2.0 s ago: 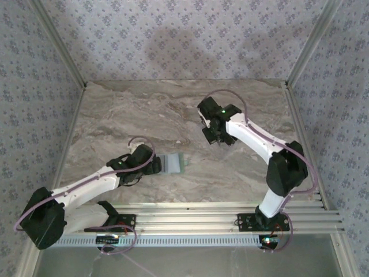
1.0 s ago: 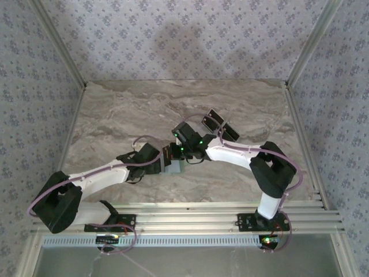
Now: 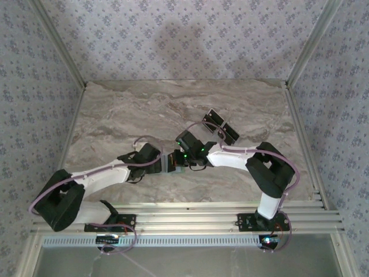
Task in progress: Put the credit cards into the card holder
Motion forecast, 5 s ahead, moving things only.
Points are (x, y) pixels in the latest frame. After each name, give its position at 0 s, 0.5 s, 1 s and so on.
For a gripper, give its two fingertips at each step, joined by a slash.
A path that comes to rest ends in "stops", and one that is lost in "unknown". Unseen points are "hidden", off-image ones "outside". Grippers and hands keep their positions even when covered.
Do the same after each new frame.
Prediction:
black credit card: (171, 162) (171, 161) (171, 160) (169, 157) (168, 158) (168, 159) (167, 161) (167, 163) (165, 163) (162, 163) (162, 163)
robot's left gripper: (135, 165)/(155, 163) (134, 166)/(154, 164) (132, 169)/(152, 165) (132, 169)/(152, 165) (132, 169)/(152, 165) (132, 169)/(152, 165) (132, 169)/(152, 165) (132, 169)/(152, 165) (132, 169)/(152, 165) (126, 171)/(147, 166) (121, 176)/(141, 169)
robot's right gripper: (175, 161)/(175, 161) (176, 161)/(176, 161) (174, 159)/(175, 159) (172, 155)/(172, 155) (171, 157)/(171, 157) (172, 159)/(172, 159) (171, 161)/(171, 161) (172, 163)/(172, 163) (170, 162)/(170, 162) stops

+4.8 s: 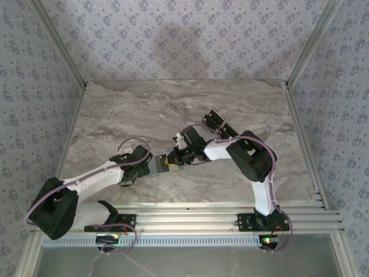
robot's left gripper: (121, 175)/(141, 168) (124, 175)/(143, 168) (124, 175)/(144, 168) (123, 172)/(142, 164) (120, 174)/(140, 167) (122, 176)/(141, 168) (122, 175)/(141, 168) (122, 175)/(142, 168) (122, 175)/(142, 168) (122, 175)/(142, 168) (125, 166)/(144, 159)
robot's right gripper: (167, 163)/(167, 163) (166, 163)/(166, 163) (161, 164)/(161, 164) (161, 160)/(168, 160) (163, 160)/(164, 160) (166, 164)/(167, 164) (162, 165)/(163, 165) (161, 164)/(162, 164) (165, 159)/(166, 159) (162, 162)/(163, 162) (164, 153)/(175, 150)

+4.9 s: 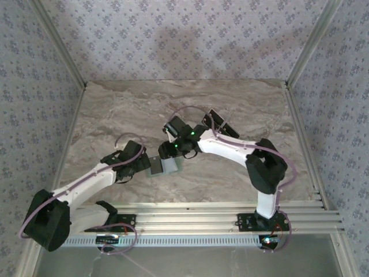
robot's left gripper: (124, 169)/(143, 161) (125, 166)/(145, 158) (127, 166)/(146, 158) (138, 163)/(156, 157) (142, 161)/(159, 155) (142, 162)/(159, 156) (143, 157)/(160, 151) (154, 158)/(170, 152) (160, 158)/(176, 151) (155, 155)/(171, 148) (166, 158)/(183, 152)
robot's right gripper: (163, 155)/(172, 153) (176, 158)/(186, 155) (184, 155)/(184, 155) (187, 159)/(187, 159) (185, 158)/(185, 158) (184, 158)/(185, 158) (183, 158)/(183, 158) (182, 158)/(182, 158) (180, 159)/(186, 159) (183, 153)/(190, 153) (190, 159)/(197, 158)

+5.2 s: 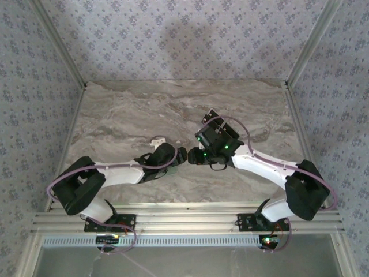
robot's left gripper: (167, 159)/(184, 152) (156, 145)/(174, 138) (137, 166)/(157, 160) (143, 171)/(162, 167) stops
robot's right gripper: (190, 159)/(197, 159) (187, 158)/(194, 158) (172, 153)/(179, 152) (180, 154)/(187, 153) (180, 156)/(187, 154) (181, 157)/(186, 156) (182, 157)/(183, 156) (180, 156)/(183, 156) (181, 156)/(181, 156) (174, 158)/(175, 158) (170, 159)/(170, 159)

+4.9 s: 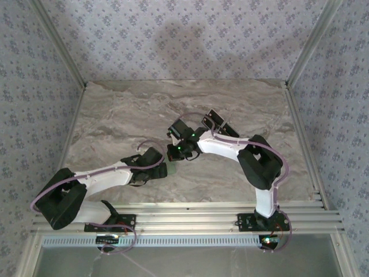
robot's left gripper: (142, 173)/(162, 170) (142, 173)/(162, 170) (142, 173)/(162, 170) (142, 173)/(162, 170) (133, 170)/(152, 164) (132, 175)/(151, 169) (132, 175)/(151, 169) (132, 175)/(151, 168) (132, 175)/(151, 168) (130, 174)/(150, 168) (122, 162)/(141, 152)
robot's right gripper: (170, 158)/(171, 158) (168, 159)/(169, 159) (168, 160)/(168, 160) (167, 161)/(167, 161) (167, 161)/(167, 161) (167, 162)/(167, 162) (167, 164)/(167, 163) (168, 165)/(168, 164) (168, 165)/(168, 165) (162, 164)/(167, 162) (160, 163)/(171, 158)

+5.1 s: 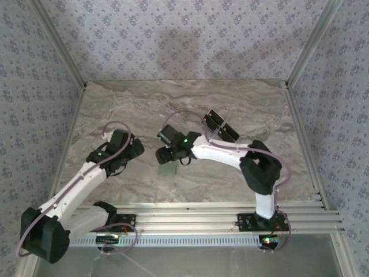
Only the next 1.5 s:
robot's left gripper: (118, 156)/(137, 146) (104, 132)/(125, 125) (88, 142)/(109, 135) (100, 138)/(120, 135)
robot's right gripper: (162, 157)/(174, 152) (215, 105)/(237, 107) (260, 122)/(280, 131) (254, 129)/(273, 134)

